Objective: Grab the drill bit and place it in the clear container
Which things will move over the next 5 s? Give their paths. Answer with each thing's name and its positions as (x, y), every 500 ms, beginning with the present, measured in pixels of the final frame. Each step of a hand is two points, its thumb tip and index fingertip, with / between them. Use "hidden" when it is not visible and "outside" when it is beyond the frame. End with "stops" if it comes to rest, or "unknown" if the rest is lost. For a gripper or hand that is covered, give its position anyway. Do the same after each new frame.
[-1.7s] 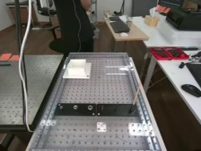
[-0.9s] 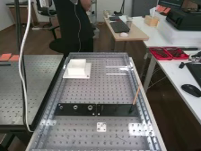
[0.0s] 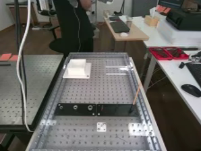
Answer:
five-fingered robot hand: outside outside (105, 21)/(123, 26) (101, 56)/(124, 60) (104, 83)/(126, 87) (108, 91)/(128, 96) (112, 93)/(125, 96) (115, 96)/(124, 96) (117, 99)/(126, 100) (118, 101)/(127, 102) (118, 102)/(127, 102)
human hand in black glove on the left: outside outside outside (90, 10)/(94, 13) (92, 18)/(96, 20) (94, 20)/(97, 23) (94, 21)/(97, 25) (95, 22)/(97, 26) (96, 24)/(100, 28) (97, 25)/(100, 29) (97, 25)/(101, 29)

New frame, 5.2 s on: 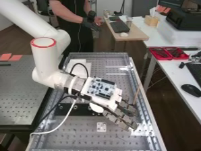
five-fingered robot hand: (118, 102)/(127, 102) (118, 103)/(127, 103) (119, 103)/(127, 104) (119, 104)/(125, 104) (118, 104)/(123, 105) (118, 104)/(122, 105) (119, 102)/(122, 103) (120, 92)/(123, 93) (121, 71)/(125, 71) (122, 52)/(127, 51) (121, 43)/(125, 42)
human hand in black glove on the left: (97, 25)/(101, 30) (98, 26)/(101, 30) (98, 27)/(101, 30) (98, 27)/(101, 31) (99, 28)/(101, 31) (99, 28)/(101, 31) (99, 26)/(101, 29) (98, 21)/(101, 23) (99, 13)/(102, 15) (100, 7)/(103, 9) (101, 8)/(103, 9)

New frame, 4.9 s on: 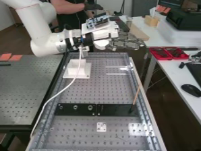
five-fingered robot hand: (121, 41)/(126, 40) (120, 47)/(124, 47) (119, 54)/(124, 53) (120, 58)/(126, 57) (120, 61)/(129, 60) (119, 55)/(129, 54) (117, 46)/(129, 45) (116, 37)/(129, 37) (112, 33)/(126, 34) (109, 30)/(122, 32) (107, 28)/(121, 31)
human hand in black glove on the left: (100, 7)/(103, 8) (101, 12)/(104, 13) (102, 15)/(104, 16) (102, 16)/(105, 18) (102, 18)/(105, 20) (99, 14)/(103, 16) (97, 8)/(100, 11) (94, 3)/(98, 5) outside outside outside
bare human hand on the right: outside (102, 20)/(99, 26) (103, 21)/(99, 28) (103, 22)/(99, 29) (103, 24)/(100, 31) outside outside outside outside (115, 26)/(120, 26) (115, 25)/(120, 26)

